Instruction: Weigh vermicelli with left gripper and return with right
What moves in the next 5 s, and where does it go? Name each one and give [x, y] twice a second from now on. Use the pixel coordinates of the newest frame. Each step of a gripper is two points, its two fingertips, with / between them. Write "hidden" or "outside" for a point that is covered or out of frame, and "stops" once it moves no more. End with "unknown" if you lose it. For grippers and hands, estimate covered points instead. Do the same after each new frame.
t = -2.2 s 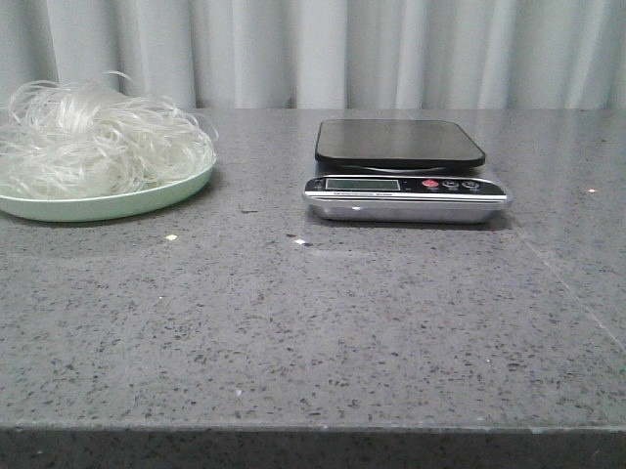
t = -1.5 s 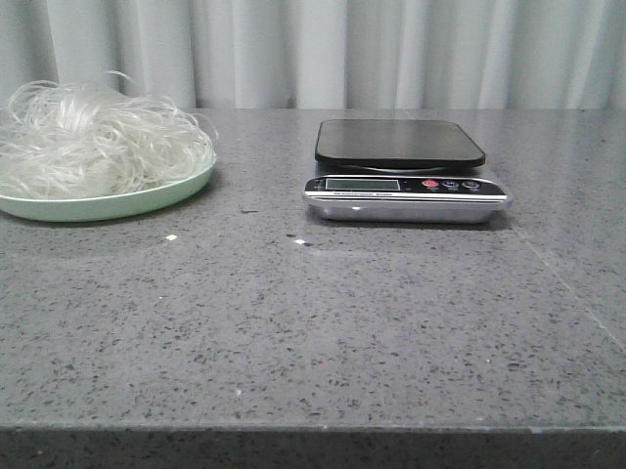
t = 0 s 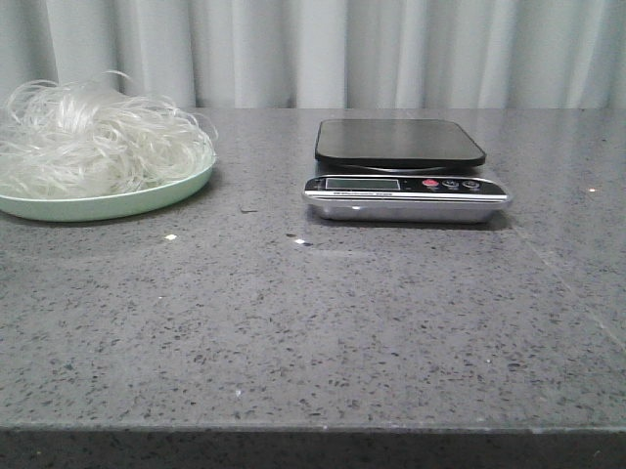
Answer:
white vermicelli bundle: [102, 146] [102, 146] [102, 147] [102, 149] [106, 105] [115, 3] [291, 24] [396, 55] [401, 101] stops
left gripper: outside outside [24, 73]/[110, 68] [59, 136]/[129, 145] [74, 133]/[117, 142] outside outside outside [375, 67]/[411, 71] [370, 72]/[418, 78] [358, 49]/[430, 55]

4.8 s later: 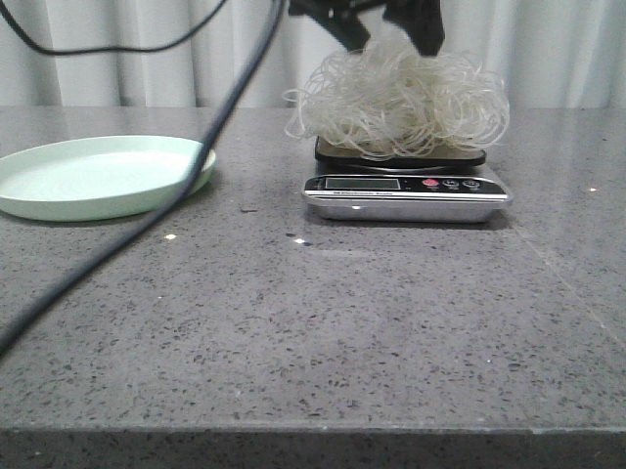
white vermicelli bundle: [401, 102] [401, 102] [401, 102] [401, 102] [401, 102] [401, 102] [401, 102] [401, 102] [401, 106] [397, 104] [368, 98]
right gripper: outside outside outside outside outside outside outside outside [366, 93]/[440, 85] [373, 89]/[426, 84] [354, 79]/[386, 77]

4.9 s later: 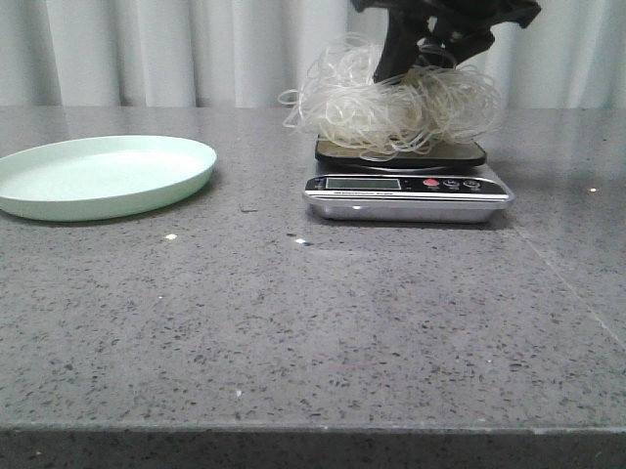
white vermicelli bundle: [393, 102] [269, 86] [145, 71] [98, 109] [101, 143] stops
right gripper: [380, 85]/[413, 83] [250, 57]/[284, 56] [120, 29]/[155, 28] [71, 71]/[106, 67] [56, 81]/[120, 77] outside outside outside outside outside outside

